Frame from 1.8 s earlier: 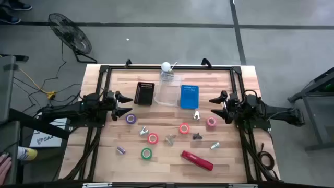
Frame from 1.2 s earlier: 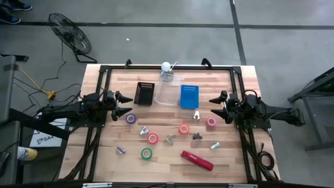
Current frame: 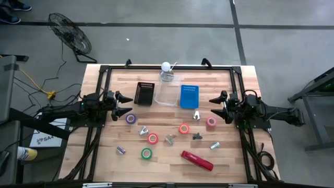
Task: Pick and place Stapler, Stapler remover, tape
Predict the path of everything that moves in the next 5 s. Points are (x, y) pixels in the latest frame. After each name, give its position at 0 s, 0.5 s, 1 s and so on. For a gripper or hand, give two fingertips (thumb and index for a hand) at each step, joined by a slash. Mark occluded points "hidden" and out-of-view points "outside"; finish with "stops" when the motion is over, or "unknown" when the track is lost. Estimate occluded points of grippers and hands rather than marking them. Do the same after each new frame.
robot's right gripper: (211, 110)/(209, 101) (211, 110)/(209, 101) (211, 110)/(209, 101) (211, 110)/(209, 101) (211, 110)/(209, 101) (211, 109)/(209, 102) (210, 106)/(208, 102) (209, 102)/(212, 102) (210, 107)/(217, 110) (212, 114)/(221, 115) (213, 120)/(223, 122)

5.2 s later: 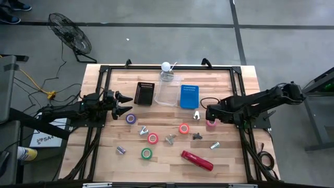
pink tape roll: (211, 122) (211, 122) (211, 122) (211, 122) (211, 121) (204, 109) (193, 92) (182, 78) (174, 79) (166, 85) (160, 83)
robot's left gripper: (133, 100)/(133, 108) (133, 100)/(133, 108) (133, 100)/(133, 108) (133, 100)/(133, 108) (133, 100)/(133, 108) (133, 102)/(132, 108) (130, 95)/(127, 101) (135, 88)/(133, 95) (149, 80)/(149, 90) (159, 83)/(158, 92) (160, 84)/(158, 93)
robot's right gripper: (214, 121)/(224, 122) (214, 121)/(224, 123) (212, 122)/(222, 124) (215, 123)/(218, 123) (216, 122)/(217, 122) (208, 113)/(209, 113) (193, 89)/(194, 88) (183, 75)/(183, 75) (174, 76)/(174, 75) (164, 82)/(165, 81) (157, 82)/(158, 81)

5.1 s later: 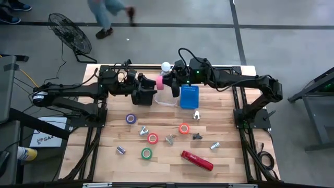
pink tape roll: (160, 83) (159, 84) (159, 84) (158, 85) (158, 87) (157, 87) (150, 86) (142, 88) stops
hand on the left: outside outside (40, 13)/(40, 17) (53, 13)/(53, 17) (62, 25)/(61, 29) stops
hand on the right: outside (54, 10)/(51, 14) (49, 26)/(45, 28) (59, 23)/(56, 25) (61, 20)/(64, 24) (61, 20)/(64, 24) (61, 20)/(65, 23) stops
robot's left gripper: (160, 85)/(158, 93) (160, 87)/(158, 95) (160, 88)/(158, 93) (159, 89)/(159, 91) (159, 91)/(159, 92) (159, 91)/(159, 91) (152, 87)/(153, 87) (143, 87)/(144, 88) (145, 92)/(146, 92) stops
robot's right gripper: (158, 82)/(158, 81) (159, 81)/(159, 80) (159, 79)/(159, 79) (159, 79)/(159, 78) (158, 83)/(159, 81) (161, 85)/(162, 81) (172, 78)/(174, 75) stops

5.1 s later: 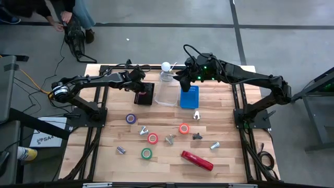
black floor fan: (76, 36) (76, 36) (74, 36) (74, 36) (76, 38) (81, 41) stops
hand on the left: (64, 26)/(63, 30) (62, 25)/(62, 29) (54, 24)/(54, 29) (56, 28)/(57, 32) (59, 31)/(62, 35) (66, 35)/(67, 40) (67, 32)/(65, 38) (63, 22)/(62, 30) outside (63, 26)/(58, 35) (61, 32)/(58, 38)
hand on the right: (63, 19)/(67, 22) (60, 22)/(63, 26) (50, 25)/(54, 28) (52, 25)/(56, 29) (55, 26)/(60, 31) (59, 27)/(64, 31) (61, 27)/(65, 30) outside (71, 22)/(63, 29) outside outside
robot's left gripper: (145, 89)/(147, 89) (145, 89)/(147, 89) (145, 89)/(147, 89) (144, 89)/(148, 89) (138, 95)/(142, 96) (129, 103)/(133, 106) (126, 110)/(130, 113) (124, 115)/(129, 117) (124, 116)/(129, 118) (125, 118)/(129, 120) (128, 119)/(129, 120)

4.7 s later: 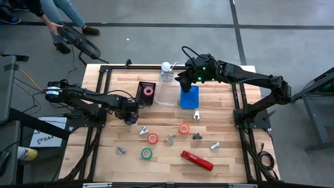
purple tape roll: (130, 120) (134, 120) (144, 109) (154, 97) (161, 90) (163, 89) (164, 89) (164, 90) (164, 90) (164, 90) (162, 88)
hand on the left: (63, 26)/(58, 35) (60, 36)/(58, 40) (61, 31)/(62, 36) (63, 26)/(66, 32) (65, 26)/(69, 32) (69, 32)/(71, 37) (70, 33)/(72, 38) stops
hand on the right: outside outside outside outside (67, 25)/(78, 26) (72, 24)/(81, 25) stops
robot's left gripper: (126, 119)/(128, 119) (131, 118)/(132, 118) (145, 102)/(146, 103) (157, 89)/(158, 90) (163, 85)/(163, 86) (164, 83)/(165, 84) (165, 82)/(165, 84) (165, 83)/(165, 84) (165, 84)/(166, 86) (165, 85)/(166, 87) (163, 82)/(163, 84)
robot's right gripper: (175, 78)/(178, 75) (176, 78)/(178, 75) (176, 78)/(178, 75) (173, 82)/(175, 78) (171, 94)/(171, 89) (169, 94)/(169, 88) (163, 99)/(163, 92) (161, 96)/(161, 92) (162, 96)/(162, 94) (162, 96)/(162, 95) (164, 99)/(164, 91)

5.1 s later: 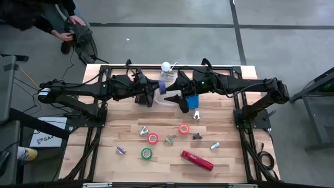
purple tape roll: (162, 88) (148, 85) (144, 90) (144, 95) (144, 96) (144, 96) stops
hand on the left: (72, 34)/(73, 39) (72, 34)/(72, 39) (64, 32)/(66, 37) (59, 31)/(62, 36) outside outside outside outside outside outside outside
hand on the right: (74, 23)/(82, 25) (74, 23)/(82, 25) (66, 27)/(74, 28) outside outside outside (51, 10)/(47, 13) outside outside outside outside
robot's left gripper: (161, 81)/(162, 82) (143, 78)/(144, 79) (141, 86)/(142, 87) (140, 93)/(141, 93) (141, 95)/(142, 95) (141, 95)/(142, 95) (141, 95)/(142, 95) (140, 95)/(141, 96) (139, 96)/(141, 97) (139, 97)/(143, 99) (140, 91)/(144, 94)
robot's right gripper: (165, 98)/(165, 91) (176, 89)/(178, 81) (177, 87)/(180, 79) stops

